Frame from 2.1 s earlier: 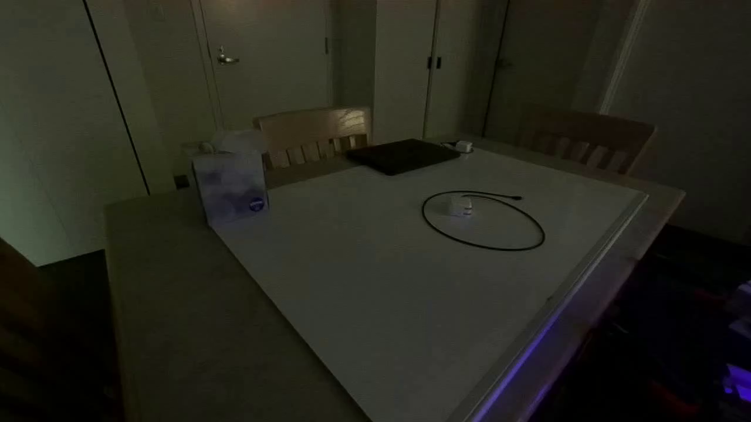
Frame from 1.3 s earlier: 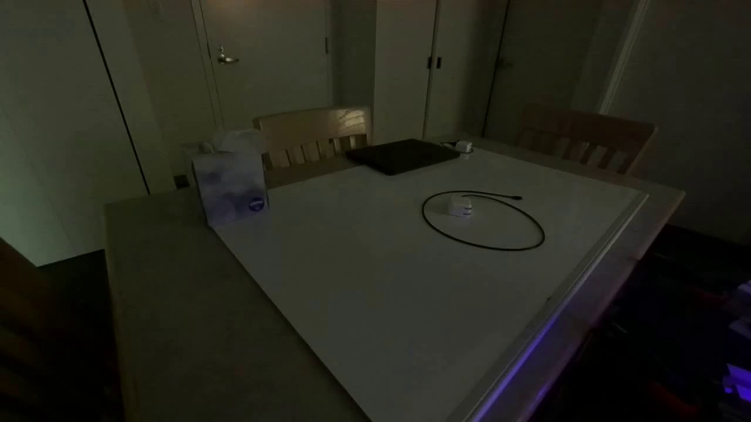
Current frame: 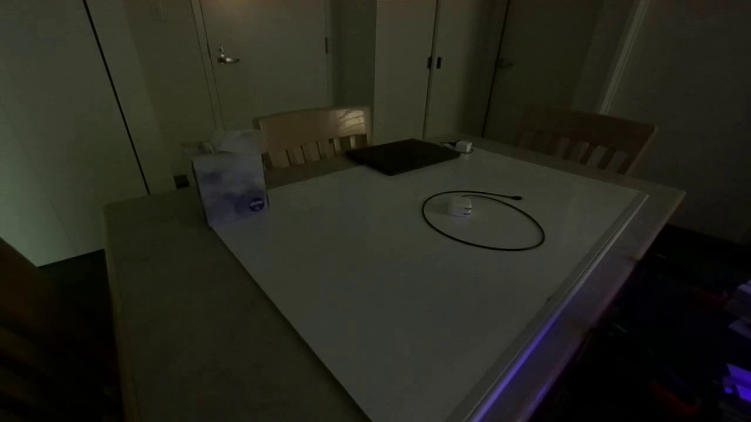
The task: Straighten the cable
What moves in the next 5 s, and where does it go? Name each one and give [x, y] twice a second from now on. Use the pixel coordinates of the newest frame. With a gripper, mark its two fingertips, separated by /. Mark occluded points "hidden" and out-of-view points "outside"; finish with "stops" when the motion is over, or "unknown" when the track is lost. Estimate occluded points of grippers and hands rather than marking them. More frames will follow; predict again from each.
gripper: outside outside [544, 37]/[496, 31] [514, 76]/[467, 59] [503, 119]/[459, 102] [490, 140]/[448, 123] [482, 141]/[441, 123] [499, 156]/[454, 149] [505, 174]/[458, 170] [488, 182]/[444, 178] [484, 188]/[442, 184]

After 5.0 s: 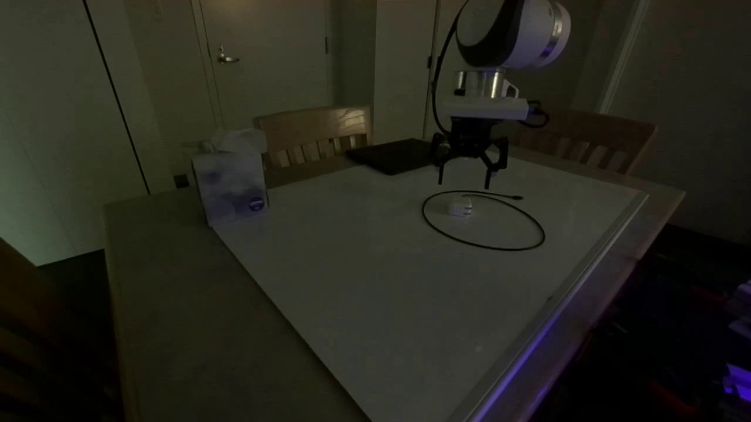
white charger plug: [460, 206] [460, 206] [460, 206] [459, 206] [460, 201] [460, 180] [464, 168] [472, 167] [478, 167] [481, 168] [489, 171]
gripper: [484, 188]/[442, 184] [486, 200]/[444, 196] [489, 215]/[447, 212] [471, 215]/[448, 212] [471, 213]/[448, 210] [468, 186]/[448, 180] [472, 180]/[452, 173] [484, 176]/[469, 168] [484, 177]/[472, 169] [485, 178]/[474, 170] [485, 179]/[478, 171]

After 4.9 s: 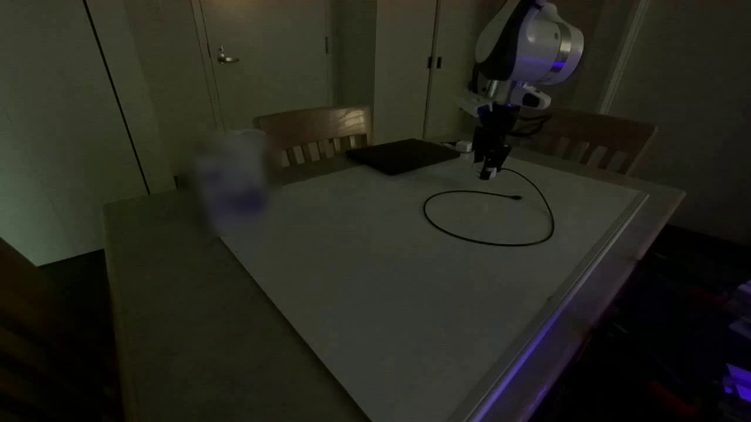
white charger plug: [486, 170] [497, 173] [507, 175] [518, 176] [528, 177] [537, 177] [539, 179] [537, 179] [533, 177] stops
gripper: [485, 179]/[476, 171] [494, 180]/[491, 172] [493, 181]/[493, 174] [498, 183]/[506, 178] [520, 180]/[534, 178] [529, 178]/[545, 180] [521, 178]/[550, 181] [527, 184]/[556, 181] [516, 185]/[534, 176] [517, 186]/[530, 177] [523, 194]/[534, 184]

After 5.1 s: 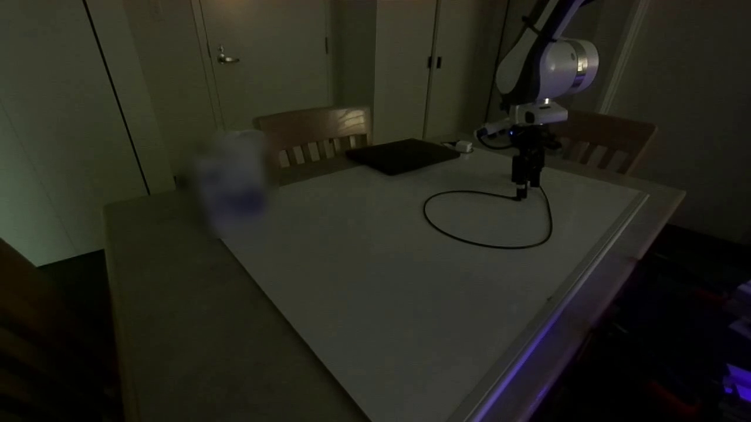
gripper: [524, 198]/[534, 187] [528, 195]/[538, 183] [542, 189]/[548, 177] [530, 195]/[534, 183] [520, 195]/[524, 183] [517, 204]/[522, 193] [516, 201]/[519, 196] [514, 199]/[515, 198] [506, 199]/[505, 198] [506, 199]/[506, 198] [491, 196]/[490, 195]

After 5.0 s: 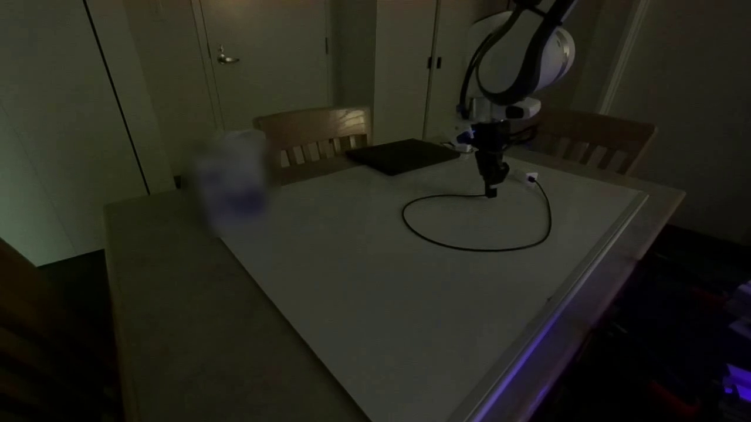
black cable: [479, 219] [471, 228] [465, 232] [460, 239] [459, 244] [464, 276] [465, 284] [461, 291] [457, 297] [453, 294] [440, 287]
gripper: [491, 196]/[490, 195] [473, 201]/[471, 200] [444, 193]/[442, 192] [415, 195]/[413, 194] [410, 198]/[408, 197] [387, 229]/[384, 229] [382, 235]/[378, 235] [358, 246]/[355, 246] [332, 248]/[328, 248] [330, 248]/[327, 249] [316, 234]/[313, 235]

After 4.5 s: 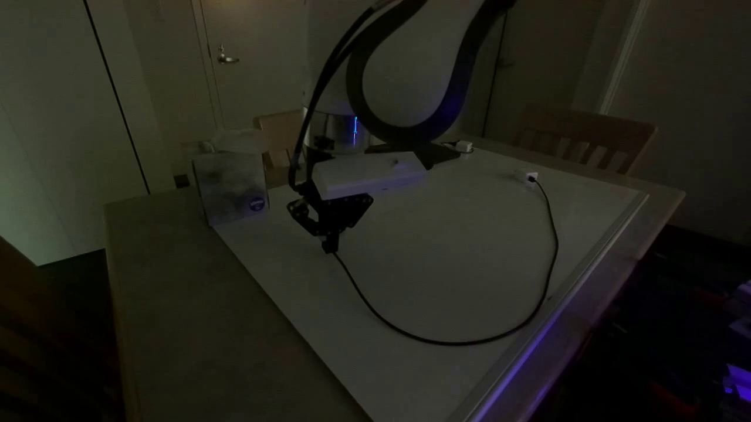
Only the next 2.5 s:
black cable: [454, 294] [440, 287] [427, 281] [417, 279] [410, 282] [404, 284]
gripper: [330, 248]/[327, 249] [318, 235]/[314, 236] [267, 238]/[264, 240] [253, 247]/[250, 249] [228, 273]/[225, 275] [205, 285]/[202, 288]

